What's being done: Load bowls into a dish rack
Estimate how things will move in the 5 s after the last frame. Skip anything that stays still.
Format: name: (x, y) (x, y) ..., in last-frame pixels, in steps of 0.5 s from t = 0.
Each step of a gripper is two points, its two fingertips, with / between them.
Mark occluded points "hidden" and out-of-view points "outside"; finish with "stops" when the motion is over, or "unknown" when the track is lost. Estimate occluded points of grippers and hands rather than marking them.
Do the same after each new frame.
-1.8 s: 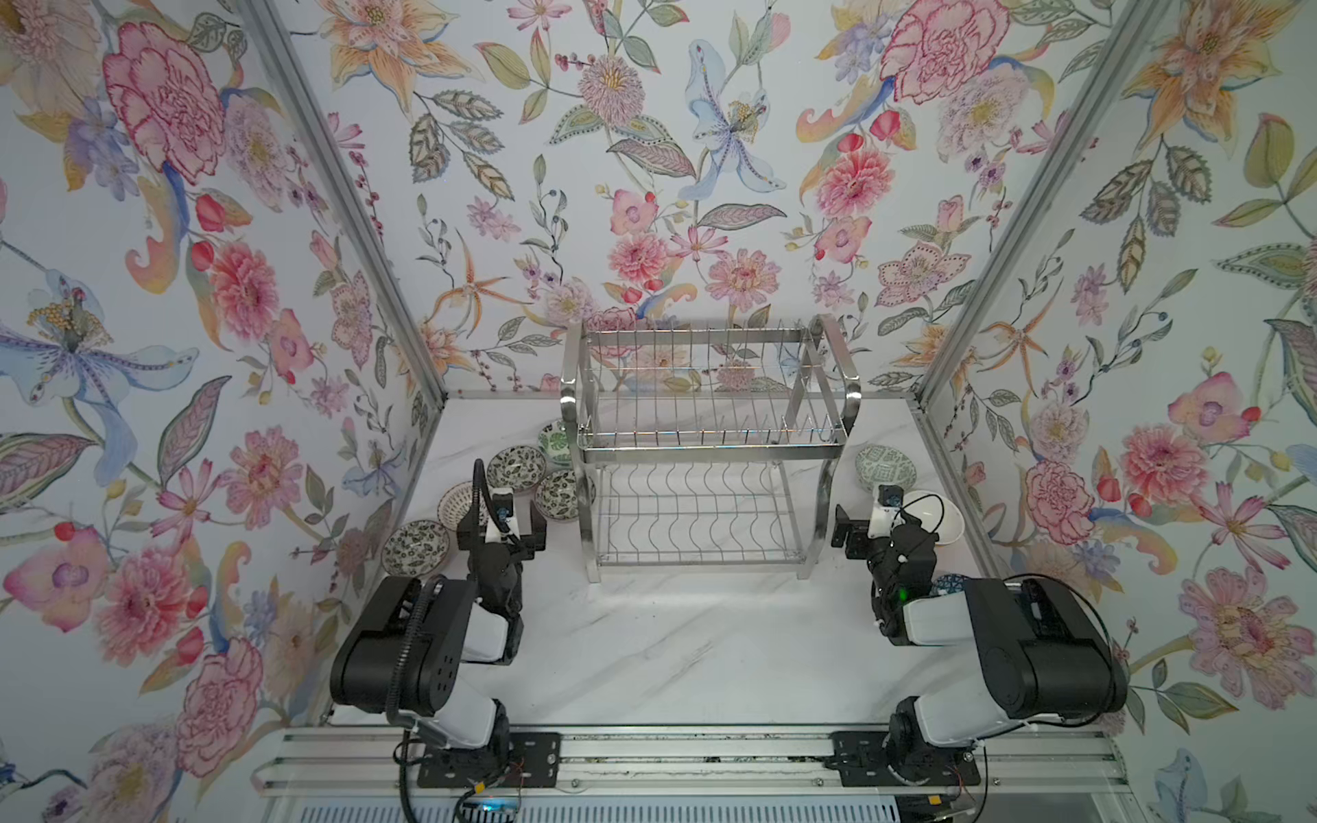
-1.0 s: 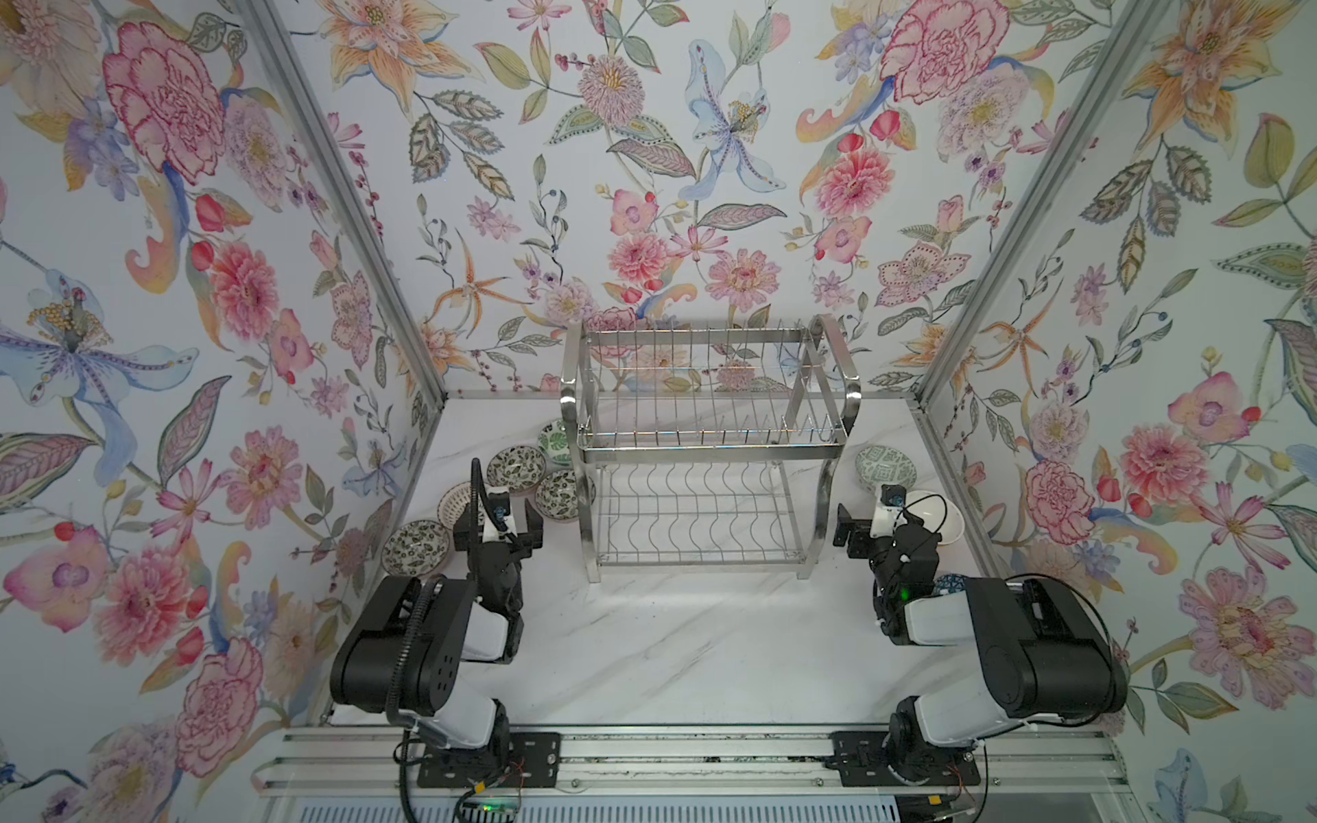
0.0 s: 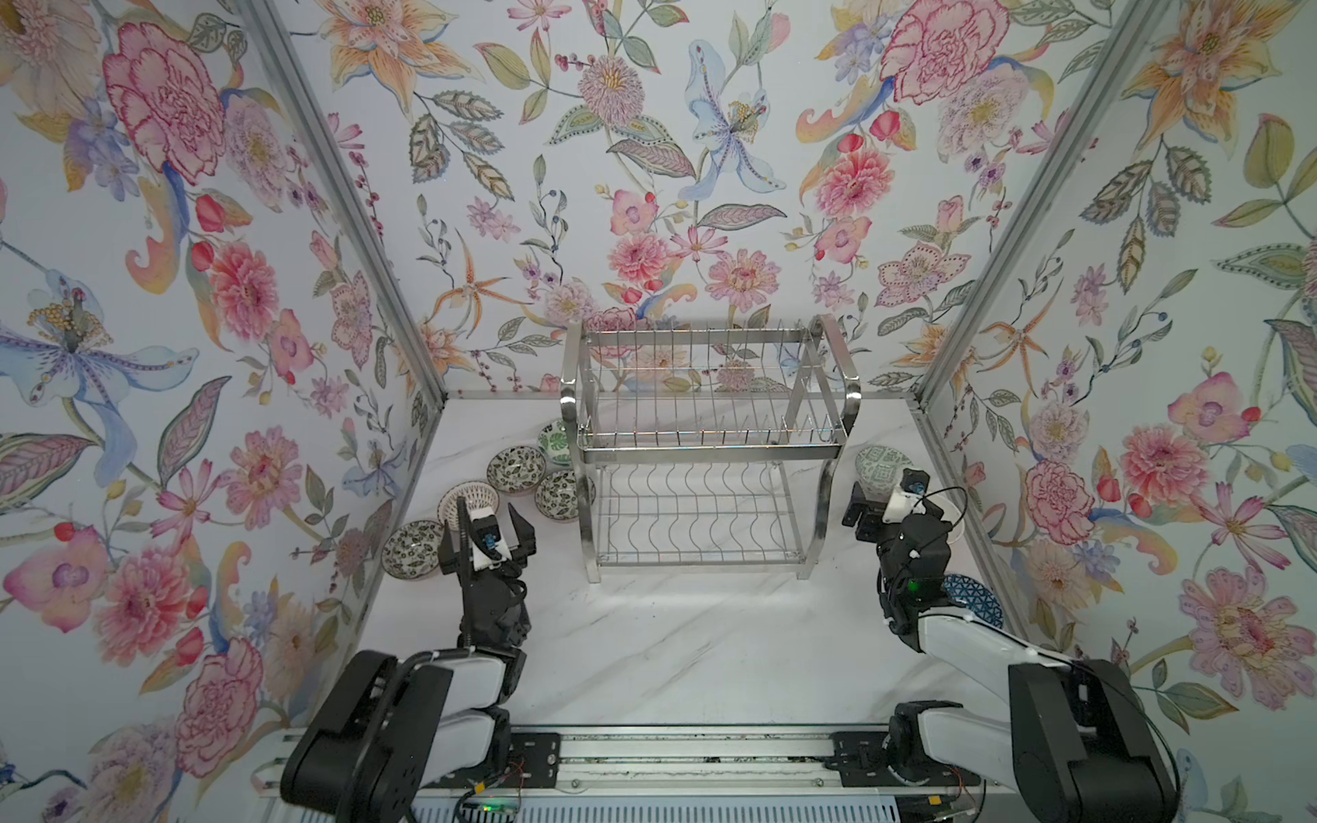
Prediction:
two-tier steel dish rack: (704, 444) (704, 444) (704, 444) (705, 443) (707, 441) (710, 433) (715, 413) (718, 398) stops
robot's left gripper: (448, 521)/(507, 504) (445, 503)/(499, 475) (504, 508)/(550, 492) (531, 514)/(570, 501) (542, 518)/(580, 507) (544, 518)/(583, 508) (548, 512)/(590, 505) (549, 507)/(592, 499) (525, 501)/(574, 488) (487, 500)/(539, 477) (504, 516)/(554, 495)
robot's right gripper: (858, 485)/(914, 494) (861, 491)/(909, 510) (815, 518)/(867, 521) (800, 517)/(844, 518) (810, 504)/(828, 505) (813, 493)/(824, 493) (819, 467)/(831, 467) (812, 447)/(823, 447) (807, 446)/(834, 446) (800, 449)/(851, 459) (774, 481)/(814, 492)

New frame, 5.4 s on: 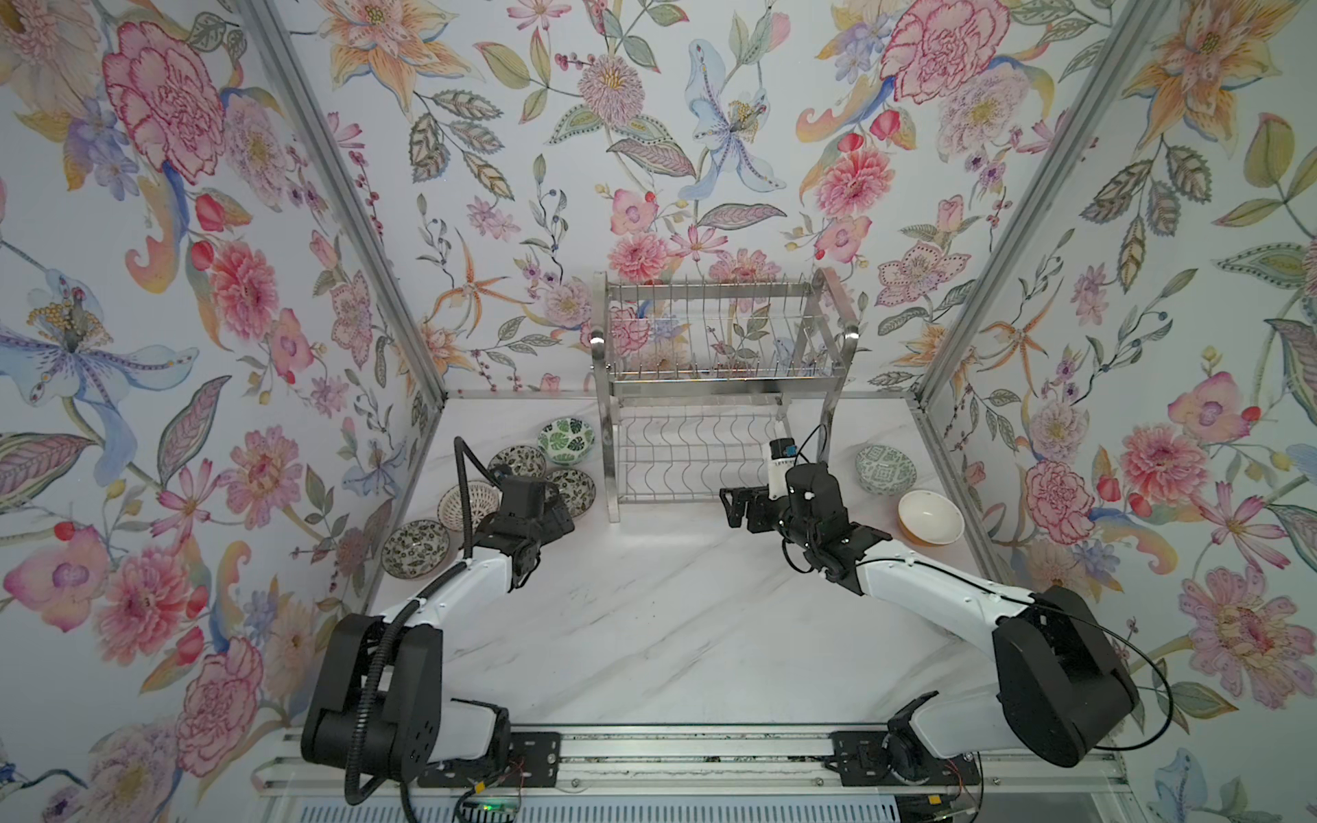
black floral bowl with pink exterior: (566, 492) (567, 495) (568, 498) (565, 513) (589, 541) (657, 548) (698, 543) stops
robot's left gripper: (511, 530)/(558, 508) (525, 510)/(547, 496) (541, 506)/(544, 505) (536, 517)/(539, 515) (549, 542)/(552, 541) (627, 554)/(630, 554) (673, 537)/(677, 537) (665, 532)/(680, 533) (615, 491)/(653, 496) (562, 534)/(611, 528) (592, 539)/(633, 533)
robot's right gripper: (721, 493)/(766, 489) (705, 509)/(753, 497) (718, 507)/(767, 496) (739, 495)/(790, 488) (740, 497)/(791, 490) (745, 501)/(797, 493) (747, 515)/(799, 506) (734, 524)/(784, 511) (713, 533)/(762, 516) (659, 555)/(696, 536) (668, 562)/(686, 553)

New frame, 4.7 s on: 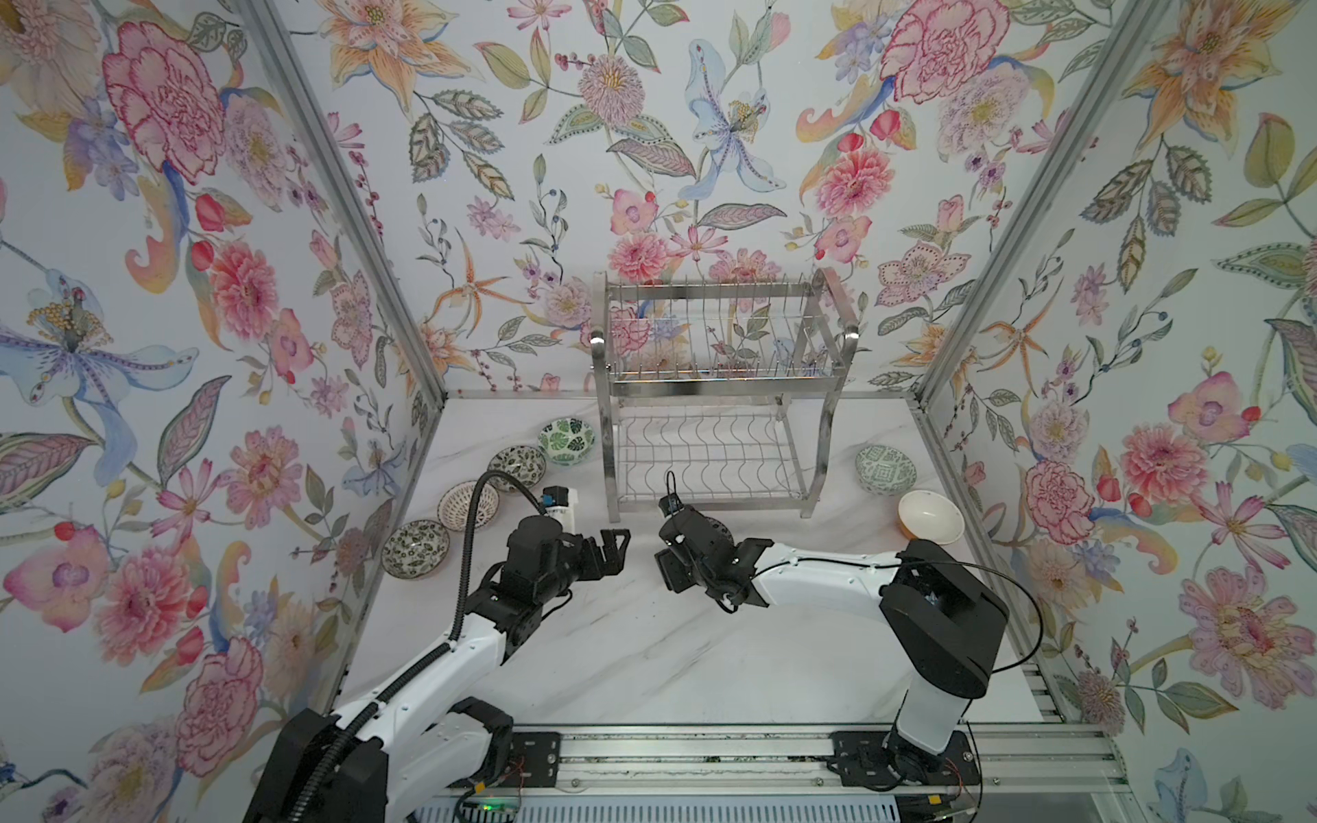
black floral bowl with pink exterior: (700, 545) (705, 545) (706, 532) (704, 489) (694, 472) (676, 452) (660, 439) (645, 429) (638, 424) stops
robot's left gripper: (585, 539)/(628, 533) (588, 544)/(629, 535) (582, 532)/(624, 524) (583, 515)/(628, 512) (578, 490)/(629, 496) (585, 476)/(638, 488) stops
robot's right gripper: (661, 560)/(690, 546) (672, 563)/(682, 558) (669, 545)/(673, 543) (680, 489)/(683, 488) (672, 480)/(674, 479) (658, 452)/(659, 452) (645, 433)/(646, 433) (634, 416)/(635, 416) stops

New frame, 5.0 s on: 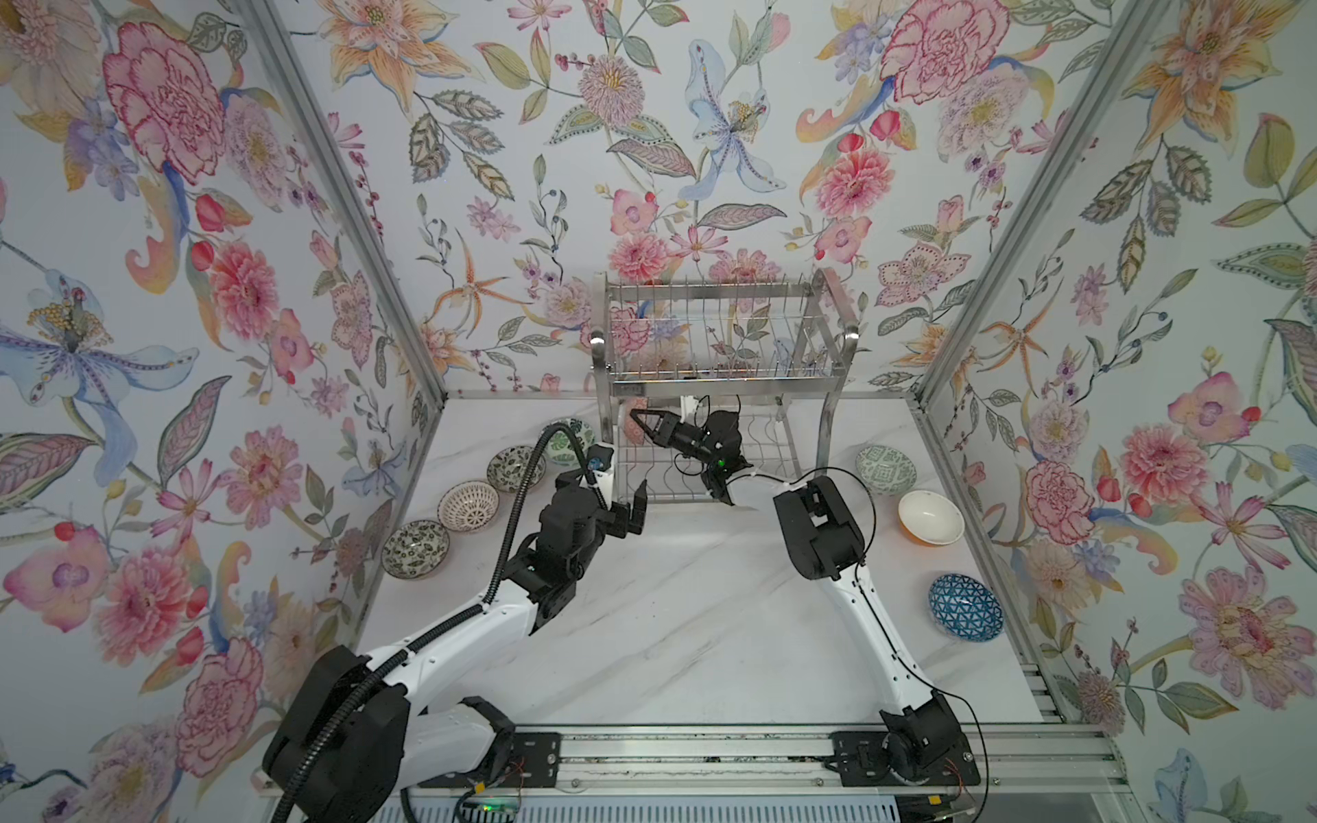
robot's left gripper: (592, 469)/(645, 483) (592, 471)/(646, 485) (593, 473)/(646, 487) (589, 472)/(643, 486) (573, 475)/(629, 484) (538, 485)/(596, 485) (495, 505)/(551, 496) (432, 532)/(485, 507) (419, 546)/(472, 523) (427, 547)/(477, 533) (438, 552)/(469, 544)
robot's right gripper: (632, 412)/(633, 412) (636, 413)/(637, 413) (637, 415)/(639, 415) (639, 416)/(641, 417) (645, 420)/(650, 421) (651, 432)/(666, 431) (644, 478)/(677, 466) (626, 524)/(662, 495) (600, 536)/(635, 498) (597, 532)/(633, 494) (604, 522)/(641, 489)

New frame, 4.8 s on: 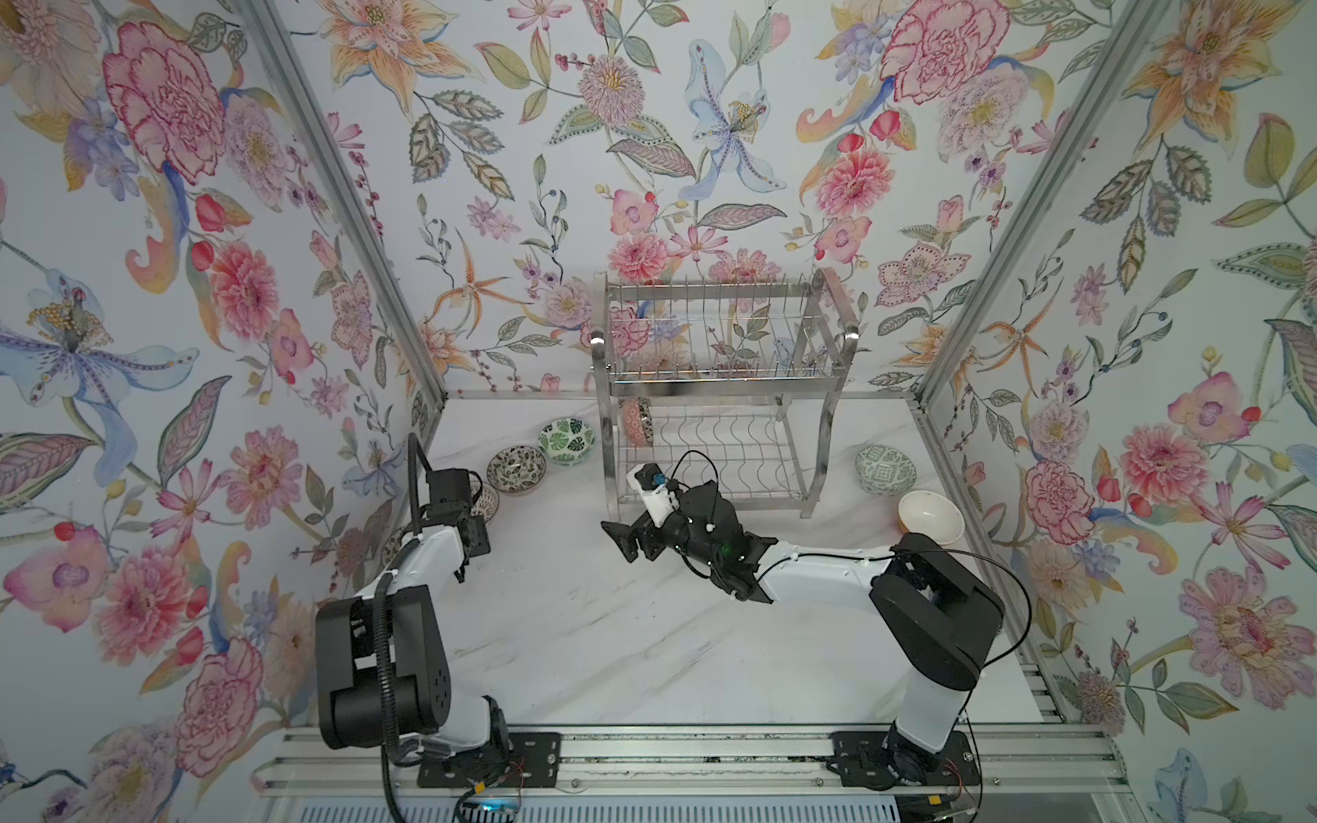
black and white floral bowl: (416, 549) (416, 549) (417, 549) (417, 546) (420, 528) (464, 514) (551, 529) (636, 543) (684, 544) stops
robot's left gripper: (431, 549)/(469, 539) (444, 552)/(460, 548) (446, 552)/(450, 551) (444, 554)/(448, 553) (427, 539)/(432, 538) (498, 497)/(502, 497) (567, 548)/(571, 548) (651, 560)/(655, 562) (701, 560)/(705, 563) (688, 541)/(712, 556) (624, 498)/(675, 518)
robot's right gripper: (603, 524)/(639, 489) (606, 524)/(643, 492) (608, 524)/(644, 493) (612, 523)/(649, 493) (614, 521)/(651, 491) (638, 508)/(680, 478) (691, 484)/(740, 464) (738, 478)/(790, 467) (773, 479)/(826, 476) stops

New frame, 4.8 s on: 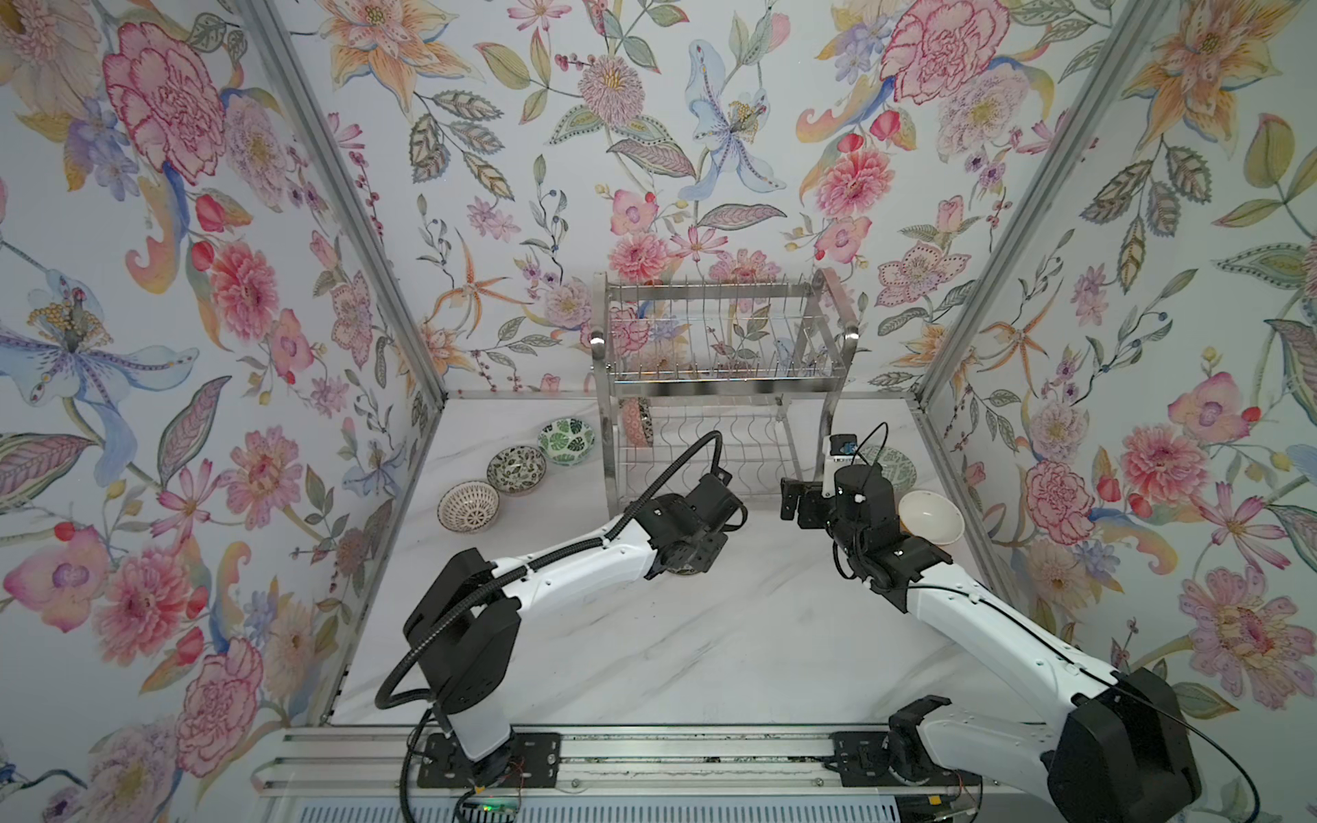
robot's left gripper: (669, 516)/(706, 538) (591, 501)/(644, 511) (576, 539)/(621, 534) (581, 557)/(620, 548) (582, 560)/(619, 552) (584, 564)/(619, 551) (584, 571)/(620, 558) (579, 562)/(615, 548) (585, 551)/(620, 537) stops
robot's right gripper: (783, 481)/(837, 481) (749, 491)/(800, 485) (668, 527)/(715, 508) (639, 549)/(681, 526) (645, 561)/(670, 546) (648, 544)/(655, 540) (650, 536)/(653, 535) (652, 549)/(662, 544) (653, 546)/(665, 540) (651, 560)/(663, 553) (660, 551)/(664, 549)

